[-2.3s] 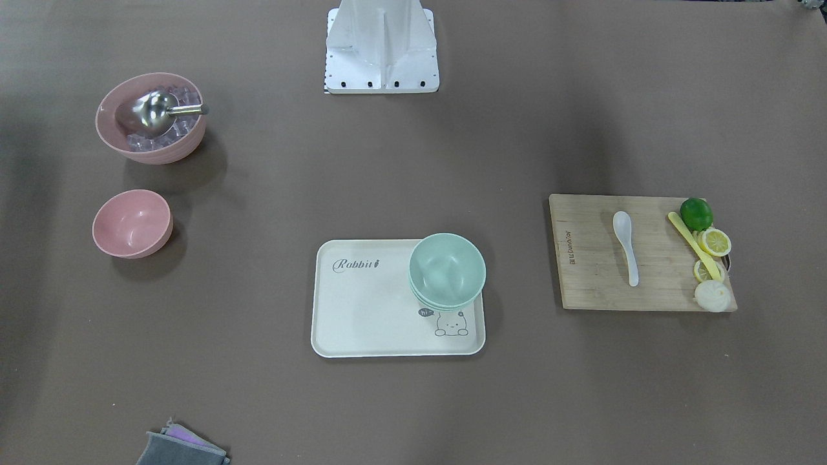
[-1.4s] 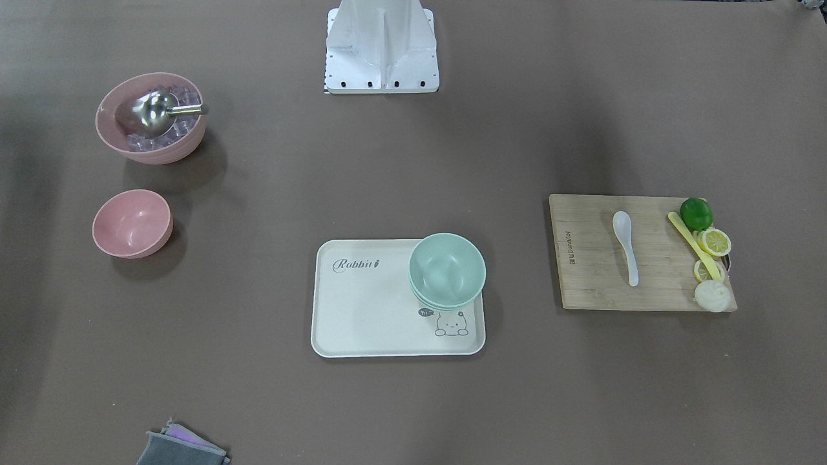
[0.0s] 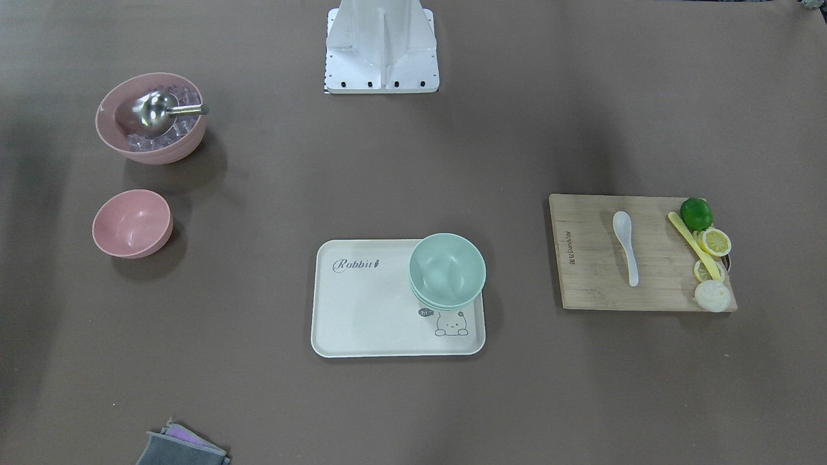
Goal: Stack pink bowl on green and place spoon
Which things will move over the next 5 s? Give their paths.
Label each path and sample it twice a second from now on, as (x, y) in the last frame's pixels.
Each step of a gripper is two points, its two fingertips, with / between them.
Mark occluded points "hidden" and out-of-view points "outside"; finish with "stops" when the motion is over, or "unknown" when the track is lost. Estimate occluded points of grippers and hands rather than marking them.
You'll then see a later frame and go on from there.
robot's left gripper: outside outside outside outside outside outside (816, 241)/(765, 237) (676, 242)/(628, 242) (650, 243)/(602, 242) (645, 245)/(597, 244) (643, 246)/(595, 245)
robot's right gripper: outside outside outside outside outside outside outside outside (72, 219)/(26, 219) (117, 222)/(73, 223) (116, 226)/(92, 226)

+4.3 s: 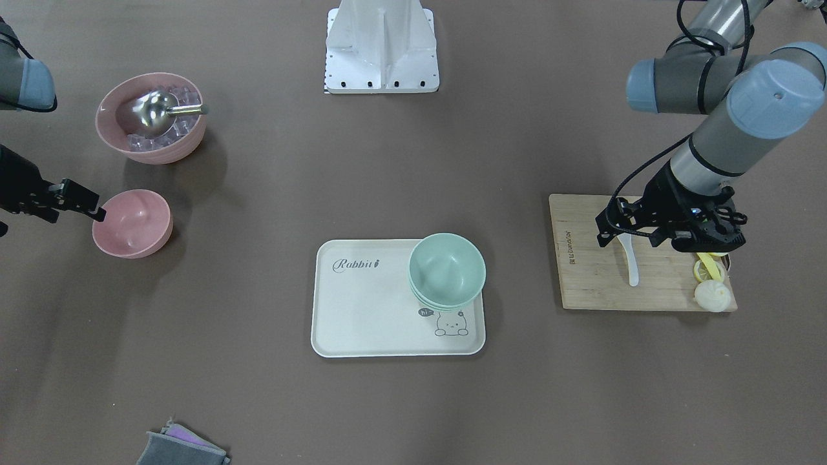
small pink bowl: (132, 223) (128, 223) (125, 222) (123, 222) (134, 232) (145, 242) (161, 245) (175, 247) (193, 246) (239, 251) (325, 267)
white soup spoon: (625, 244) (625, 244) (625, 244) (625, 244) (625, 244) (625, 244) (625, 244) (626, 244) (628, 241) (634, 234) (649, 229)
robot's left gripper: (647, 244)/(599, 244) (644, 245)/(596, 245) (640, 247)/(592, 246) (633, 257)/(586, 258) (641, 261)/(594, 260) (647, 265)/(602, 263) (647, 266)/(606, 264) (640, 264)/(614, 263) (631, 262)/(623, 262) (637, 253)/(629, 253) (655, 251)/(647, 251)
robot's right gripper: (104, 219)/(60, 220) (119, 224)/(77, 224) (112, 226)/(105, 226) (94, 225)/(92, 225) (100, 237)/(98, 237) (118, 246)/(116, 246) (137, 250)/(135, 250) (145, 251)/(143, 251) (161, 250)/(160, 250) (210, 254)/(209, 254) (297, 275)/(295, 275)

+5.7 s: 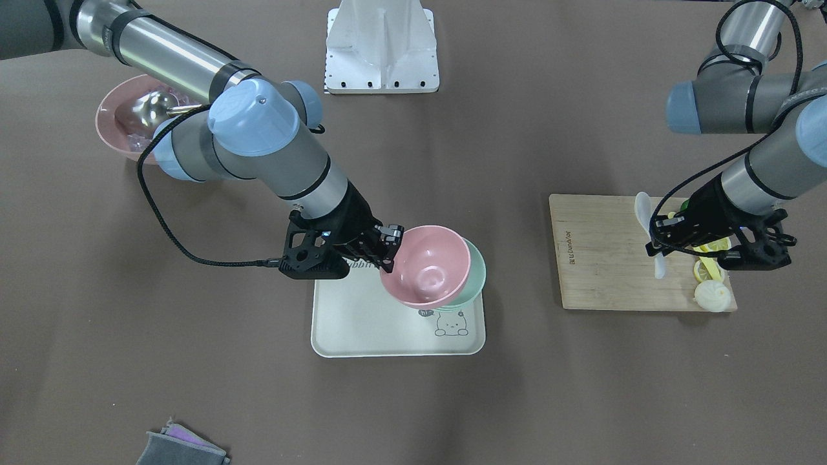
small pink bowl: (425, 266) (438, 265) (444, 265) stops
white soup spoon: (650, 230) (632, 232) (609, 229) (601, 227) (599, 226) (587, 228) (533, 240) (479, 252) (462, 259) (450, 266) (448, 274)
robot's left gripper: (655, 253)/(646, 253) (642, 257)/(633, 257) (612, 253)/(604, 253) (604, 252)/(595, 252) (602, 252)/(594, 251) (601, 252)/(593, 251) (551, 248)/(542, 247) (483, 276)/(474, 273) (452, 288)/(443, 285) (458, 288)/(442, 283) (503, 279)/(455, 262)
robot's right gripper: (389, 272)/(387, 272) (408, 267)/(406, 266) (412, 265)/(410, 265) (420, 257)/(418, 257) (419, 258)/(417, 258) (424, 265)/(405, 262) (390, 287)/(344, 280) (300, 293)/(256, 288) (256, 300)/(212, 296) (252, 302)/(208, 298) (230, 306)/(186, 301)

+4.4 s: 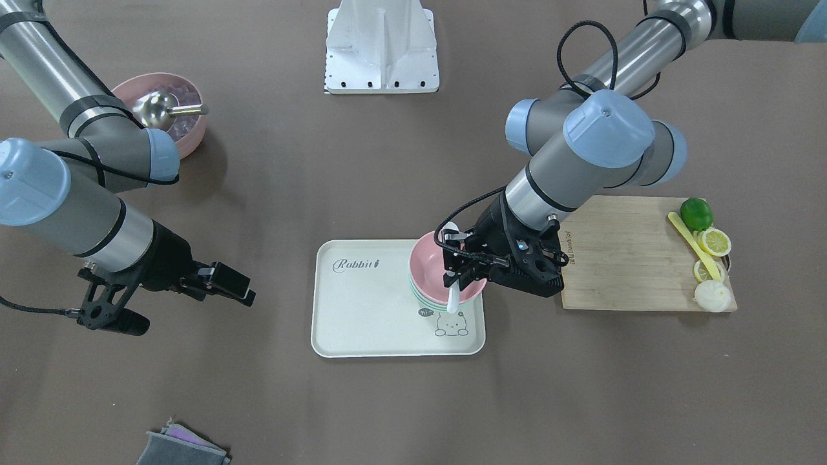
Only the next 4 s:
white soup spoon: (451, 265) (449, 273) (446, 281) stops
robot's left gripper: (454, 288)/(443, 285) (489, 282)/(443, 267) (593, 287)/(546, 271) (795, 295)/(733, 280) outside outside outside outside outside
robot's right gripper: (252, 302)/(208, 298) (240, 305)/(197, 300) (156, 310)/(112, 307) (36, 289)/outside outside outside outside outside outside

